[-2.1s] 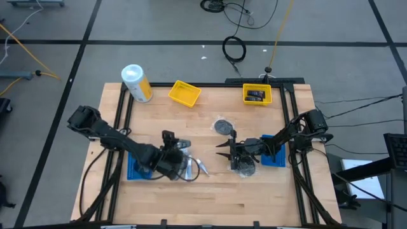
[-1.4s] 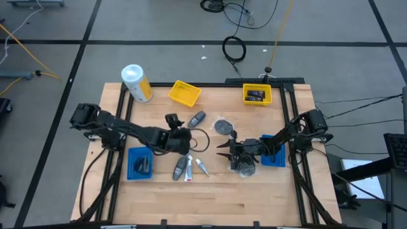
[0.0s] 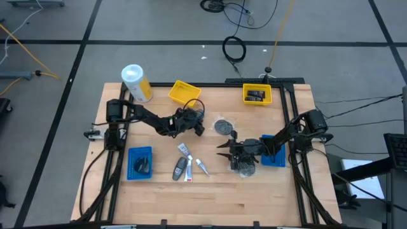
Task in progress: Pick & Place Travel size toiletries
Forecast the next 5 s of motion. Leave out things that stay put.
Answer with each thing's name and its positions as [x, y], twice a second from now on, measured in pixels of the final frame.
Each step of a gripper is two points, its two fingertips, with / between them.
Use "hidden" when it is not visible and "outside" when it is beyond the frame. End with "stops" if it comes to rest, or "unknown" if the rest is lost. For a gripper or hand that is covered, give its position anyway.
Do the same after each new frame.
dark grey bottle: [196, 120] [196, 119] hidden hidden hidden hidden hidden hidden [189, 93] stops
robot's left gripper: [194, 115]/[202, 122] [198, 120]/[202, 125] [183, 96]/[187, 103] [185, 86]/[189, 93] [180, 85]/[186, 92] [182, 84]/[190, 91] [180, 104]/[184, 110] [189, 104]/[192, 109] [184, 128]/[187, 132] [180, 136]/[184, 141] [179, 132]/[183, 137]
robot's right gripper: [216, 153]/[216, 148] [216, 153]/[216, 148] [216, 153]/[216, 148] [216, 153]/[216, 148] [216, 153]/[217, 148] [217, 153]/[217, 148] [217, 153]/[217, 148] [217, 154]/[217, 148] [216, 162]/[216, 156] [223, 148]/[224, 142] [209, 169]/[209, 158]

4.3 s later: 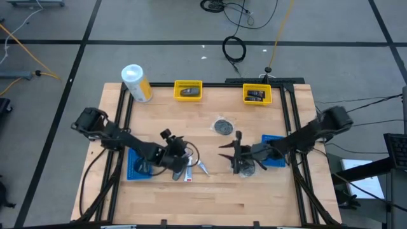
small white tube: [202, 167] [202, 167] [203, 166] [204, 165] [213, 163] [238, 159] hidden hidden hidden [267, 149] [267, 149]
robot's left gripper: [184, 137]/[187, 142] [179, 134]/[182, 139] [182, 130]/[186, 135] [185, 130]/[189, 135] [186, 133]/[189, 139] [186, 134]/[189, 140] [186, 135]/[189, 140] [187, 135]/[189, 141] [190, 140]/[192, 146] [191, 169]/[191, 176] [184, 157]/[187, 165]
robot's right gripper: [218, 153]/[219, 147] [217, 163]/[217, 154] [203, 170]/[205, 160] [205, 167]/[206, 162] [207, 167]/[207, 165] [252, 157]/[253, 155] [269, 153]/[271, 152] [268, 152]/[272, 149] [248, 137]/[252, 131] [238, 158]/[238, 150] [234, 162]/[234, 154]

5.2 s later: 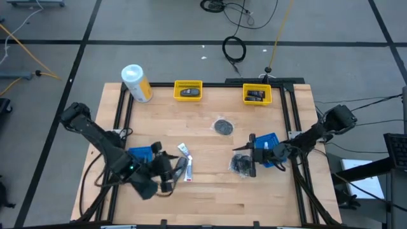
dark grey bottle: [180, 168] [180, 168] [180, 168] [179, 168] hidden hidden [171, 169] [169, 171] [169, 172] [169, 171] [168, 168]
robot's left gripper: [181, 157]/[183, 166] [166, 158]/[173, 169] [178, 160]/[185, 170] [174, 159]/[183, 168] [176, 158]/[182, 164] [179, 153]/[185, 162] [177, 150]/[181, 158] [174, 148]/[182, 158] [164, 163]/[174, 172] [166, 166]/[175, 173] [169, 164]/[175, 169]

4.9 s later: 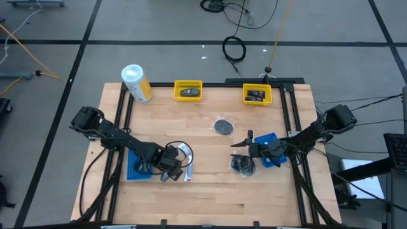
dark grey bottle: [168, 170] [169, 159] hidden hidden [199, 111] hidden hidden hidden hidden [189, 90] [190, 88]
robot's left gripper: [169, 165]/[175, 170] [173, 154]/[178, 160] [189, 104]/[193, 113] [193, 88]/[196, 95] [201, 101]/[204, 113] [203, 105]/[205, 115] [199, 107]/[200, 114] [191, 89]/[192, 96] [190, 86]/[192, 94] [189, 85]/[192, 96] [184, 113]/[186, 122]

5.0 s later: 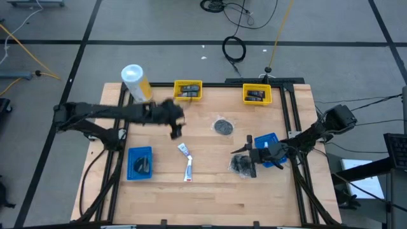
toothpaste tube with red stripe: [188, 170] [188, 170] [188, 170] [189, 170] hidden hidden hidden hidden hidden [265, 151] [267, 153]
robot's left gripper: [184, 113]/[186, 122] [182, 141]/[185, 147] [180, 137]/[182, 142] [181, 130]/[183, 135] [182, 134]/[184, 138] stops
robot's right gripper: [231, 161]/[231, 153] [220, 164]/[219, 156] [195, 169]/[197, 159] [186, 169]/[190, 161] [197, 169]/[198, 163] [223, 163]/[223, 159] [264, 146]/[267, 143] [259, 149]/[262, 147] [256, 146]/[260, 140] [242, 164]/[241, 156] [237, 162]/[235, 150]

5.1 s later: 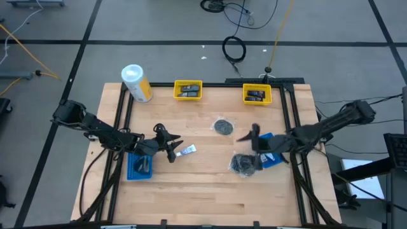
plastic-wrapped grey disc: [246, 166] [246, 166] [246, 166] [246, 166] [246, 166] [245, 168] [232, 158] [225, 155] [219, 152] [214, 156] [206, 160]
robot's left gripper: [182, 136]/[184, 141] [182, 136]/[183, 141] [181, 136]/[183, 140] [181, 136]/[183, 140] [181, 135]/[183, 139] [181, 135]/[183, 139] [186, 142]/[187, 146] [203, 146]/[202, 160] [217, 145]/[219, 158] [217, 153]/[218, 154] [184, 158]/[184, 159]
robot's right gripper: [238, 154]/[238, 141] [241, 148]/[241, 136] [240, 157]/[240, 145] [243, 165]/[241, 155] [241, 161]/[240, 152] [241, 161]/[240, 159] [234, 151]/[234, 151] [225, 148]/[225, 148] [224, 147]/[224, 147] [224, 151]/[224, 146] [232, 163]/[231, 154]

